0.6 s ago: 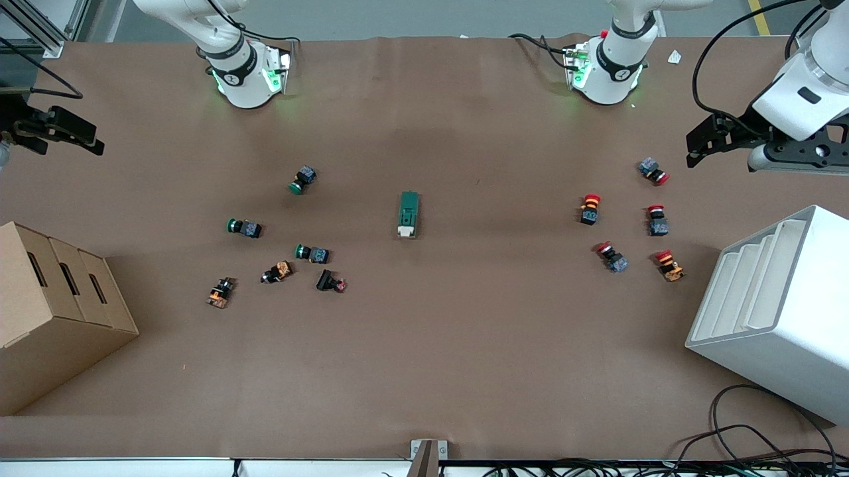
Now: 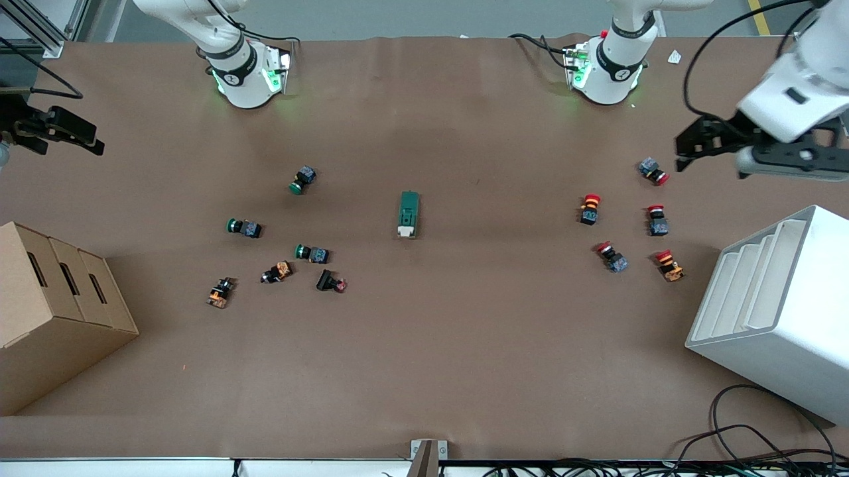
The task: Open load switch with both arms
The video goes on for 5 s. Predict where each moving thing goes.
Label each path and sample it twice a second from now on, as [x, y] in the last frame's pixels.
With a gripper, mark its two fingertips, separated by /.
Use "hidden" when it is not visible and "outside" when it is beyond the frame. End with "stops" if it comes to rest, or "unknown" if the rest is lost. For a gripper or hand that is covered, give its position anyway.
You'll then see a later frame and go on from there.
robot's left gripper: [681, 167]/[739, 173] [518, 176]/[568, 186] [401, 185]/[441, 182] [386, 192]/[420, 186] [392, 196]/[423, 194] [397, 200]/[427, 201] [400, 202]/[432, 201] [393, 203]/[425, 203] stops
robot's right gripper: [49, 150]/[101, 150] [49, 150]/[102, 150] [47, 150]/[100, 150] [52, 160]/[104, 161] [85, 203]/[133, 204] [167, 208]/[209, 224] [287, 218]/[314, 247] [365, 220]/[379, 253] [393, 206]/[403, 238] [394, 186]/[406, 218] [398, 177]/[410, 209]

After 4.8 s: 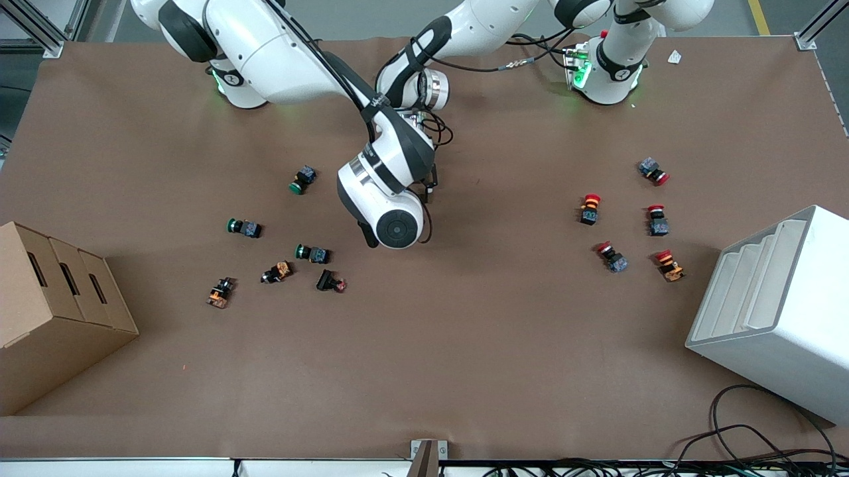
robot's left gripper: [393, 203]/[425, 204] [393, 203]/[425, 204] [393, 204]/[425, 204] [393, 204]/[425, 204] [386, 203]/[418, 204] [379, 200]/[413, 196] [376, 202]/[414, 195] [398, 205]/[443, 200] [468, 210]/[520, 209] [574, 211]/[632, 215] [630, 205]/[690, 207]
robot's right gripper: [398, 179]/[410, 211] [397, 174]/[409, 207] [396, 163]/[408, 193] [374, 184]/[395, 212] [279, 233]/[316, 249] [176, 248]/[217, 251] [128, 237]/[175, 236] [93, 227]/[143, 226] [80, 213]/[133, 211] [90, 203]/[142, 201] [87, 199]/[140, 197]

